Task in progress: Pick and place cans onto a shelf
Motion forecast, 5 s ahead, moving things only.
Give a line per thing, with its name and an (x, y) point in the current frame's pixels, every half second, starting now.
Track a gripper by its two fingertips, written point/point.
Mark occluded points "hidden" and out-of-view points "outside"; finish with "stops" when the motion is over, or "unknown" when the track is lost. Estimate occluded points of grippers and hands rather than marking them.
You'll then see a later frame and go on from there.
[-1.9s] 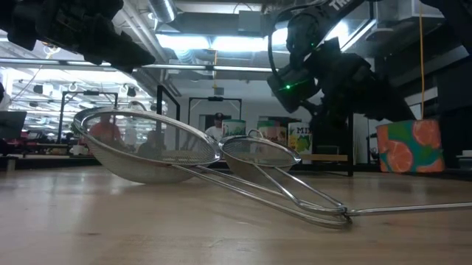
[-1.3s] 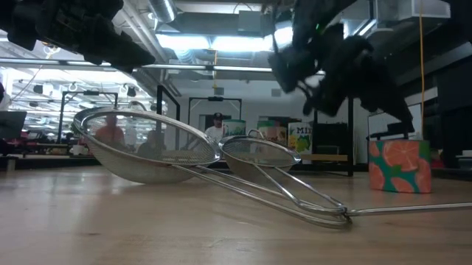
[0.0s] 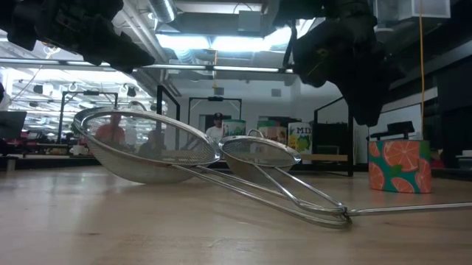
green can with orange pictures: (400, 166) (400, 166) (396, 166) (379, 160) (358, 157) (358, 164) (361, 164) stops
robot's right gripper: (363, 125)/(372, 127) (366, 135)/(375, 136) (377, 154)/(383, 155) (385, 142)/(384, 142) (377, 141)/(374, 142) (382, 141)/(368, 141) (383, 141)/(370, 141) (397, 135)/(382, 137) (385, 139)/(371, 139) (386, 145)/(371, 145) (382, 151)/(381, 151)

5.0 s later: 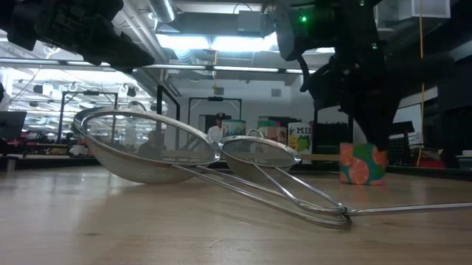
green can with orange pictures: (363, 164) (352, 156) (335, 154) (328, 156) (327, 162) (327, 163) (327, 163) (327, 163) (327, 163) (329, 163) (331, 161)
robot's right gripper: (382, 151)/(381, 151) (363, 140)/(363, 140) (329, 138)/(329, 138) (319, 140)/(321, 140) (317, 140)/(320, 141) (324, 139)/(325, 140) (330, 137)/(330, 139) (344, 136)/(343, 139) (359, 136)/(348, 139) (354, 145)/(342, 145) (356, 154)/(350, 153)

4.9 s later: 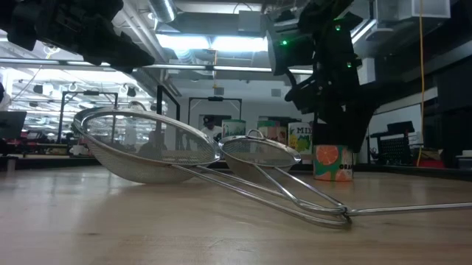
green can with orange pictures: (333, 163) (324, 153) (314, 144) (305, 135) (308, 139) (311, 143) stops
robot's right gripper: (357, 154)/(349, 153) (354, 145)/(353, 145) (331, 109)/(331, 109) (312, 121)/(312, 121) (317, 132)/(317, 132) (318, 132)/(316, 132) (319, 132)/(316, 132) (319, 97)/(316, 100) (376, 46)/(374, 53) outside outside

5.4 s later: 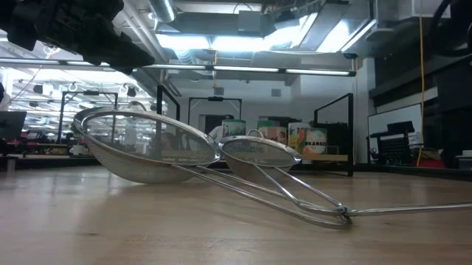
red and white sauce can: hidden hidden hidden hidden (376, 150) (364, 158) (365, 158) (362, 159) (358, 161) stops
robot's right gripper: outside outside outside outside (388, 145)/(388, 145) (385, 155)/(384, 155) (395, 160)/(386, 158) (393, 158)/(382, 156) (394, 156)/(384, 155) (421, 154)/(412, 153) (409, 159)/(401, 156)

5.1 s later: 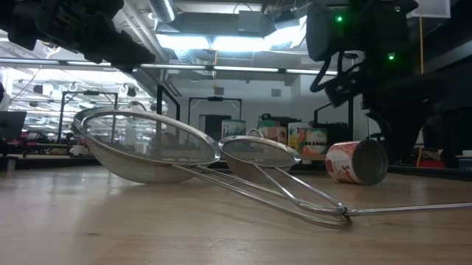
red and white sauce can: (356, 162) (354, 162) (340, 159) (348, 161) (337, 161) (324, 161) (312, 161) (308, 161) (307, 161) (304, 161) (319, 151)
robot's right gripper: (405, 161)/(398, 156) (381, 160)/(379, 155) (372, 159)/(372, 158) (382, 161)/(382, 161) (376, 134)/(376, 134) (365, 134)/(368, 135) (331, 150)/(341, 151) (320, 148)/(330, 149) (322, 164)/(332, 162) (318, 164)/(326, 162) (319, 161)/(319, 161)

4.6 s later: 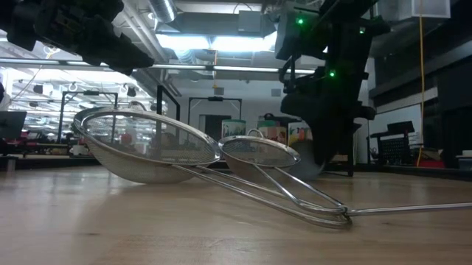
red and white sauce can: (304, 160) (323, 148) (341, 136) (373, 135) (399, 146) (387, 155) (366, 163) stops
robot's left gripper: (153, 62)/(148, 59) (153, 62)/(148, 59) (152, 62)/(147, 59) (152, 63)/(147, 60) (152, 63)/(147, 60) (152, 63)/(147, 60) (152, 63)/(147, 60) (152, 63)/(147, 60) (154, 58)/(149, 54) outside (261, 10)/(262, 4)
robot's right gripper: (319, 163)/(325, 162) (319, 161)/(320, 161) (360, 140)/(360, 139) (402, 112)/(403, 113) (429, 133)/(430, 133) (419, 137)/(422, 137) (384, 142)/(389, 143) (380, 142)/(391, 145) (403, 127)/(409, 131) (394, 130)/(396, 130) (384, 165)/(386, 164)

